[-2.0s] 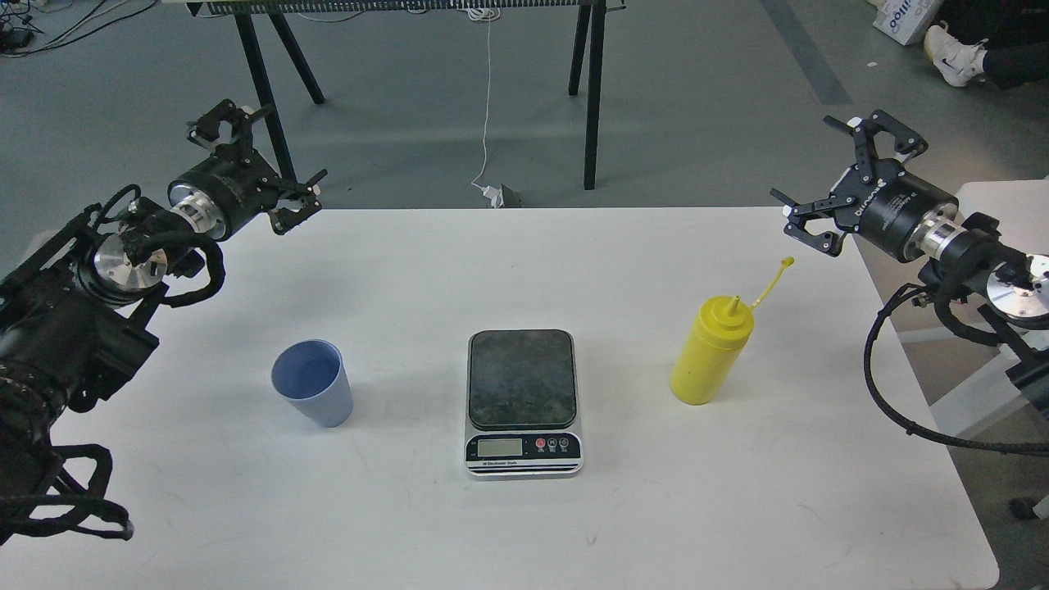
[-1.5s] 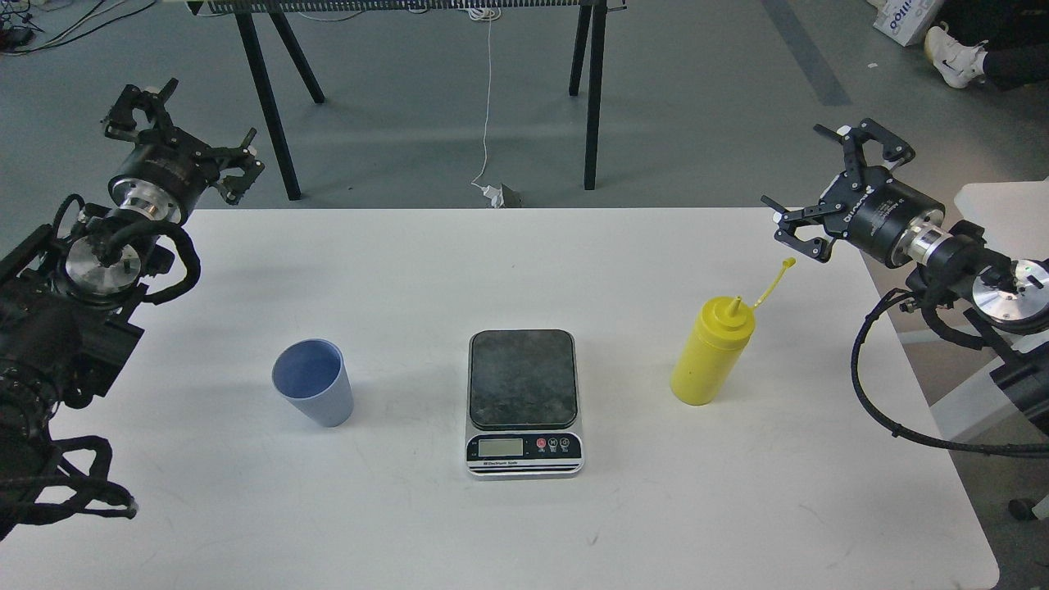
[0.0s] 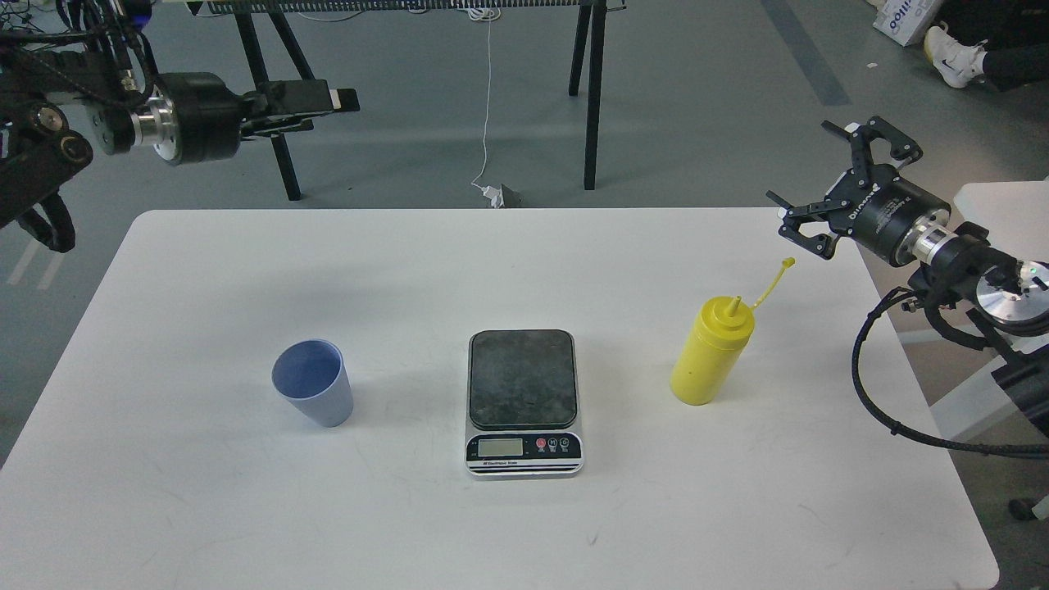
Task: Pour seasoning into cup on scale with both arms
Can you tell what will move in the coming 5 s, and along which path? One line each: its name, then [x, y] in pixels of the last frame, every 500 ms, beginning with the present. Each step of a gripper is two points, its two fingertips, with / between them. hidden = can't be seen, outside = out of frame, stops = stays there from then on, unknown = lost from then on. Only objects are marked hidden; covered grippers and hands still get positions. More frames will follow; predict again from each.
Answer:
blue plastic cup: [315, 383] [315, 383] [315, 383] [315, 383] [316, 384] [329, 367] [359, 305] [540, 298] [545, 342] [516, 347] [521, 352]
robot's left gripper: [361, 109]/[318, 126] [310, 253]/[260, 247] [301, 346]/[253, 327] [312, 367]/[266, 348] [323, 399]/[292, 385] [316, 388]/[313, 387] [333, 331]/[333, 331] [532, 280]/[532, 280] [540, 334]/[539, 333] [508, 338]/[506, 335] [513, 351]/[502, 335]
robot's right gripper: [829, 129]/[777, 191] [828, 148]/[777, 208] [826, 160]/[776, 219] [822, 165]/[773, 224] [826, 167]/[776, 226] [827, 176]/[778, 234] [827, 177]/[778, 235] [827, 174]/[777, 232] [833, 182]/[783, 238] [833, 192]/[784, 248] [837, 199]/[788, 254]

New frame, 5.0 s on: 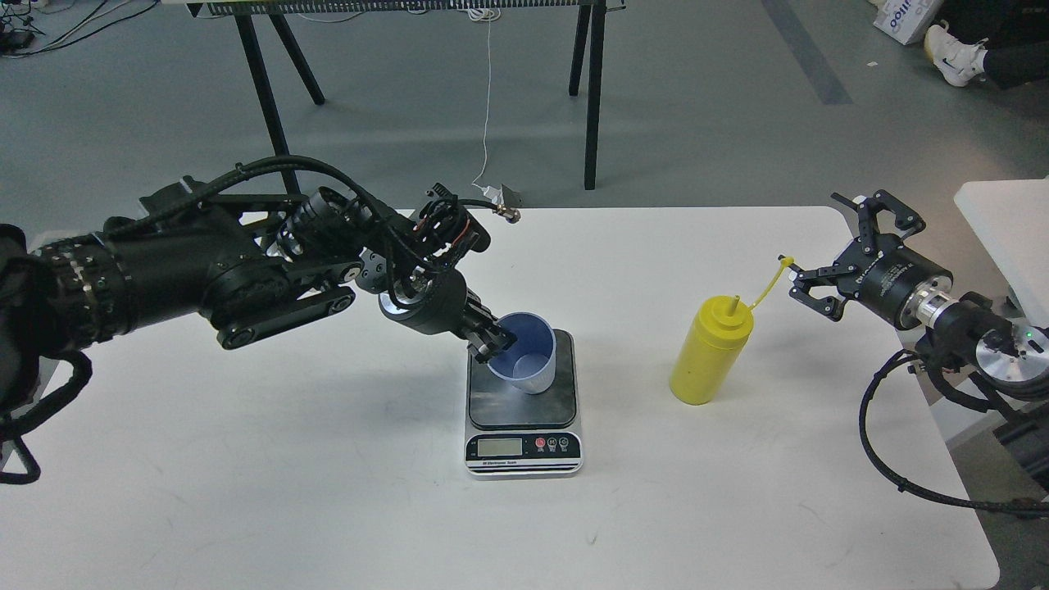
yellow squeeze bottle: [711, 349] [711, 349] [711, 349] [711, 349] [711, 349] [711, 349] [711, 349] [711, 349] [710, 346] [702, 121] [594, 109]
robot's left gripper: [513, 351]/[502, 335] [555, 327]/[517, 286] [515, 34]/[477, 76] outside/[377, 13] outside/[370, 39] outside/[376, 55] outside/[375, 63] outside/[370, 65] [367, 8]/[370, 76] outside/[296, 71] [152, 52]/[197, 117]
robot's right gripper: [837, 199]/[788, 254] [833, 206]/[784, 262] [846, 111]/[782, 159] [914, 258]/[853, 296] [856, 378]/[803, 408] [793, 379]/[744, 411] [758, 363]/[710, 395] [722, 339]/[678, 370] [698, 339]/[697, 340] [699, 61]/[699, 62] [564, 91]/[565, 91]

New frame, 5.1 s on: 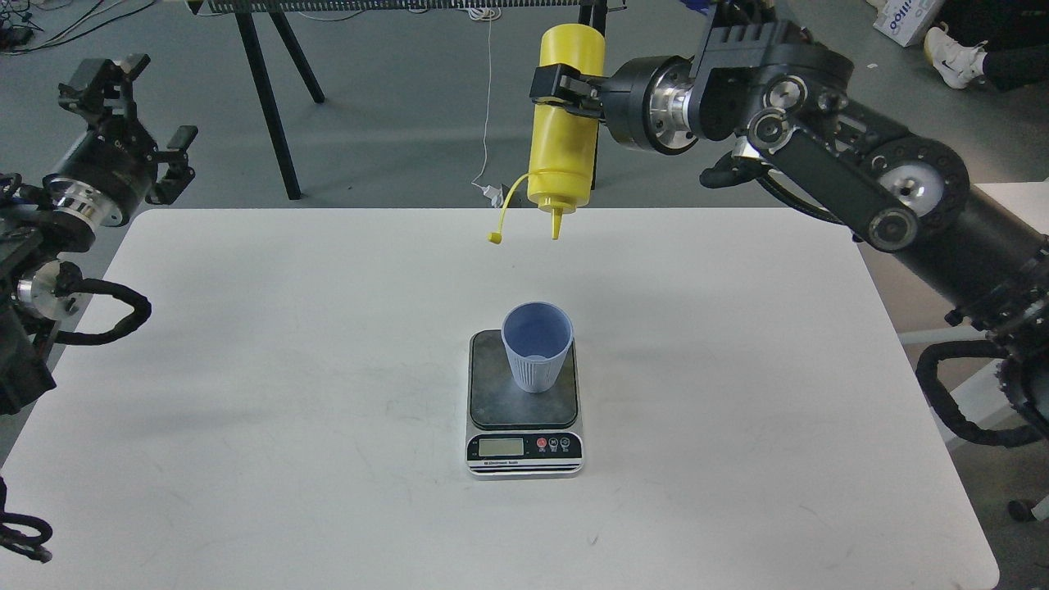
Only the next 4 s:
yellow squeeze bottle: [564, 121] [536, 173] [532, 173] [536, 116] hidden [880, 227] [839, 288] [799, 348] [797, 352]
robot's left gripper: [147, 63]/[191, 127] [147, 99]/[189, 160] [149, 102]/[190, 163] [139, 99]/[180, 161] [120, 71]/[156, 137] [156, 40]/[186, 109] [178, 49]/[205, 116] [189, 52]/[215, 119] [188, 52]/[214, 119]
robot's right gripper: [554, 97]/[555, 98] [526, 151]/[527, 151] [521, 198]/[522, 199] [549, 21]/[550, 23] outside [847, 262]/[844, 262] [796, 337]/[787, 339] [811, 345]/[759, 362] [854, 376]/[800, 399]

